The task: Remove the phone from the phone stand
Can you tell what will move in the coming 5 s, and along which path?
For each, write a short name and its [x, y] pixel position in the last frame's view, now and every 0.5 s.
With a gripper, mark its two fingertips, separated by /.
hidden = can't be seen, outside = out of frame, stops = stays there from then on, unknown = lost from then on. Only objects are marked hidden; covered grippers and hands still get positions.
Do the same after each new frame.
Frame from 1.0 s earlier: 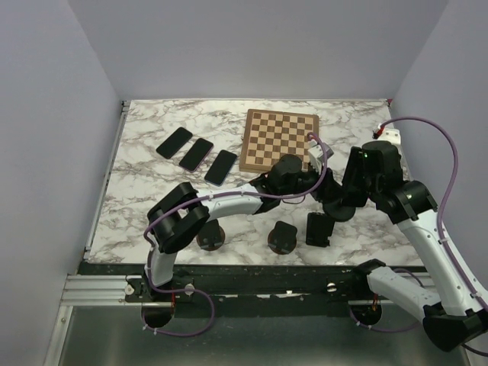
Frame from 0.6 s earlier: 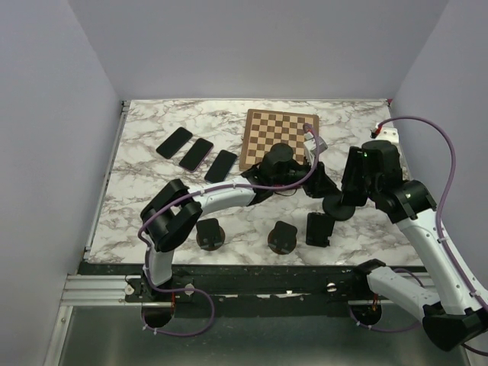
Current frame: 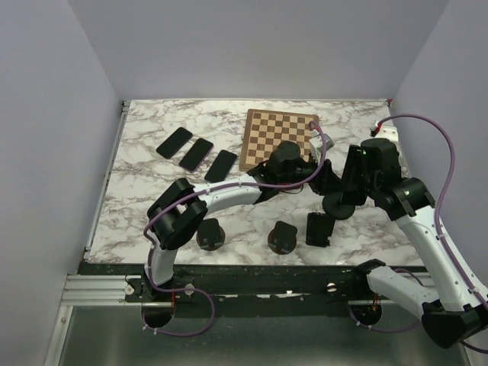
black phone: [353, 175] [352, 175] [350, 175] [349, 178] [348, 184] [345, 185] [361, 145] [381, 140] [363, 155] [355, 158] [355, 157]
robot's left gripper: [341, 181]/[346, 188] [343, 184]/[346, 188] [340, 184]/[343, 188] [339, 185]/[340, 189] [339, 186]/[339, 190] [341, 187]/[342, 190] [337, 184]/[343, 195] [317, 170]/[330, 182] [276, 195]/[290, 208] [264, 204]/[275, 220] [255, 199]/[268, 215]
robot's right gripper: [347, 168]/[372, 173] [345, 167]/[370, 172] [345, 166]/[371, 169] [342, 168]/[368, 167] [338, 174]/[363, 168] [339, 167]/[363, 165] [362, 117]/[388, 126] [376, 118]/[399, 126] [356, 143]/[375, 150] [351, 141]/[370, 147] [353, 134]/[376, 143]

